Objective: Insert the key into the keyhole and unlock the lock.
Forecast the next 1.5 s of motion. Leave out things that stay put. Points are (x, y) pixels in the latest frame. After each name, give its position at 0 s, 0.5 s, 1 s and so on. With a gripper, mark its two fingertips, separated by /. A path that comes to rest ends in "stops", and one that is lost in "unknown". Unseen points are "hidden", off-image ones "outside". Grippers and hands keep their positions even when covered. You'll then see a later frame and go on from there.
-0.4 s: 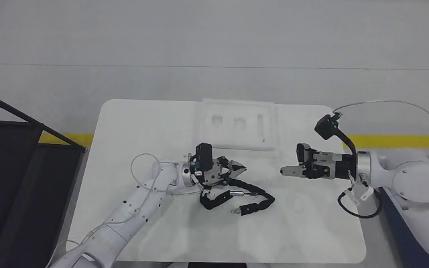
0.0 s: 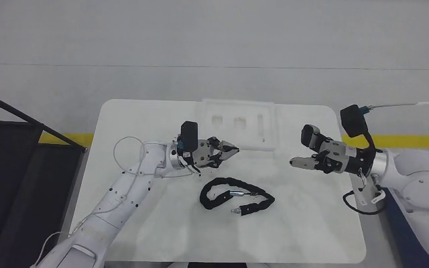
robot's left gripper: (239, 148)/(239, 149) (221, 118)/(221, 119) (189, 81)/(197, 123) (181, 76)/(189, 127)
robot's right gripper: (292, 164)/(299, 132) (285, 159)/(290, 117) (286, 142)/(295, 102) (289, 141)/(299, 101)

